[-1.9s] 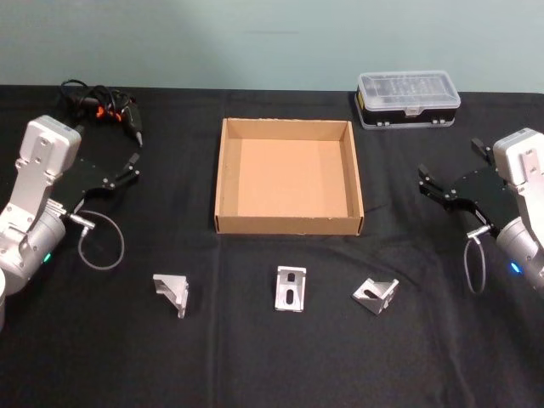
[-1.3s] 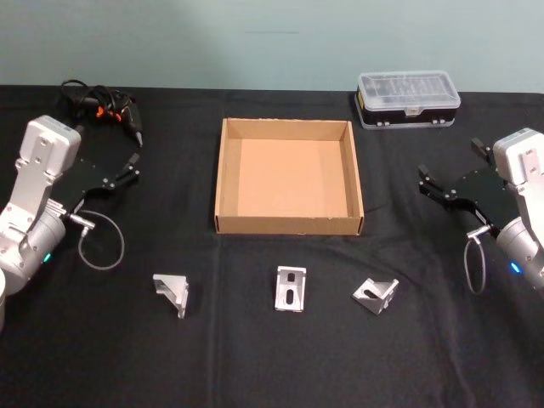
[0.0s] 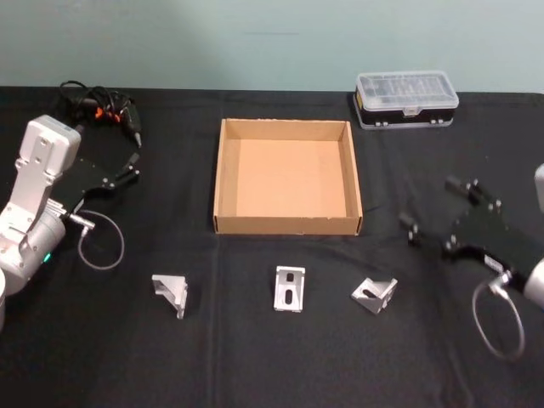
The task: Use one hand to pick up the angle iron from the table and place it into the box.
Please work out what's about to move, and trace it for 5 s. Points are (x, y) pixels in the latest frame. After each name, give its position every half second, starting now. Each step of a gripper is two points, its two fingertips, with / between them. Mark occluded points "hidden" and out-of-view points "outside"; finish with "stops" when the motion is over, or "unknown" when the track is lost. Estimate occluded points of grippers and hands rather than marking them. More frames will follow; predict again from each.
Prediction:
silver angle bracket: (376, 296) (376, 296) (376, 296) (376, 296) (376, 296) (376, 296) (374, 297) (374, 289) (366, 216) (327, 163) (298, 149)
robot's right gripper: (404, 222)/(447, 186) (400, 295)/(432, 250) (381, 311)/(413, 274) (363, 311)/(395, 272) (354, 310)/(386, 273) (355, 308)/(385, 274) (362, 299)/(378, 281) (363, 298)/(378, 281) (356, 222)/(373, 206) (312, 151)/(329, 137) (284, 153)/(300, 139)

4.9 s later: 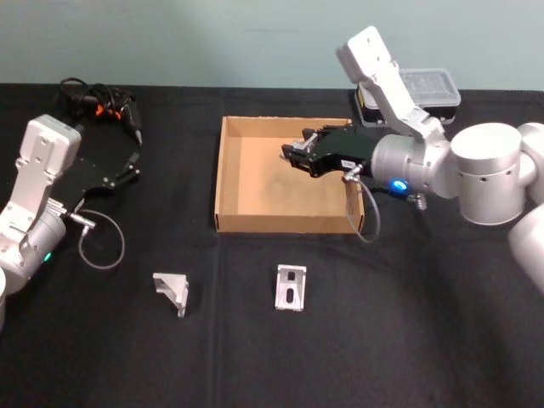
silver angle bracket: (300, 149) (289, 150) (289, 150) (290, 169) (291, 176) stops
robot's right gripper: (288, 152)/(304, 138) (276, 152)/(293, 139) (277, 151)/(294, 139) (270, 157)/(300, 133) (267, 160)/(304, 132) (282, 161)/(314, 123) (301, 257)/(315, 204) (290, 290)/(302, 238) (281, 298)/(295, 248) (281, 294)/(293, 251) (284, 282)/(290, 262)

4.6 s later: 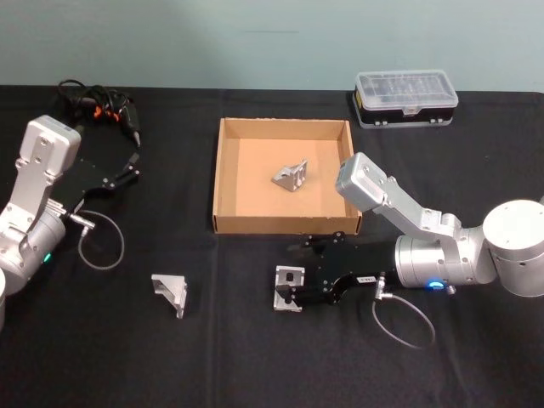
silver angle bracket: (290, 289) (287, 283) (284, 276) (284, 247) (296, 145) (314, 119) (310, 134) (310, 143) (312, 149) stops
robot's right gripper: (281, 292)/(293, 253) (286, 280)/(290, 264) (290, 274)/(291, 270) (282, 234)/(284, 230) (307, 116)/(310, 113) (321, 103)/(324, 101) (317, 121)/(319, 118) (316, 130)/(319, 128) (310, 134)/(321, 123) (302, 141)/(329, 116) (292, 127)/(326, 97)

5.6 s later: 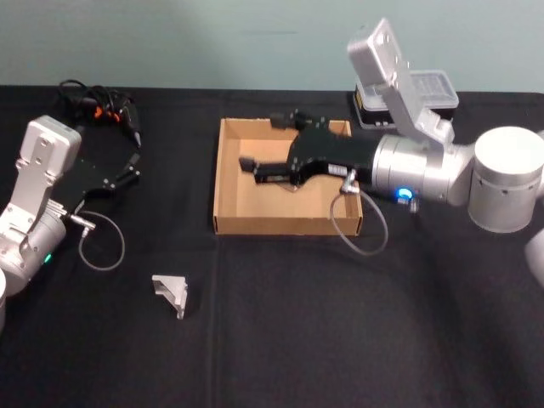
silver angle bracket: (172, 293) (172, 293) (172, 293) (172, 293) (172, 293) (172, 293) (172, 293) (172, 293) (172, 289) (192, 202) (247, 156)
robot's right gripper: (243, 164)/(272, 123) (212, 241)/(230, 188) (192, 293)/(203, 235) (174, 315)/(183, 256) (164, 319)/(174, 261) (163, 324)/(172, 268) (164, 322)/(173, 269) (165, 310)/(170, 280) (165, 306)/(170, 276) (175, 224)/(185, 194) (240, 165)/(254, 140)

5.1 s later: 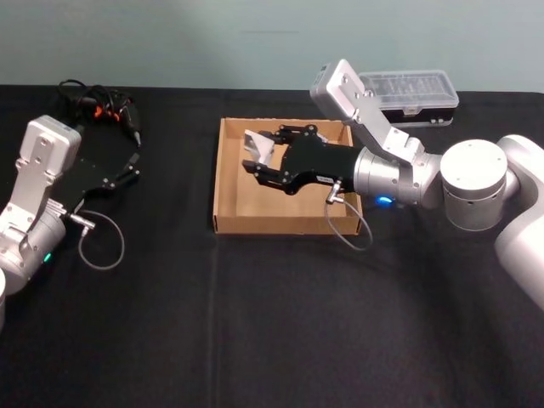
silver angle bracket: (259, 149) (264, 164) (254, 167) (254, 173) (258, 187) stops
robot's right gripper: (248, 165)/(261, 140) (253, 179)/(266, 155) (242, 182)/(254, 159) (243, 186)/(255, 163) (240, 193)/(258, 156) (238, 195)/(260, 152) (249, 142)/(281, 99) (331, 139)/(375, 108) stops

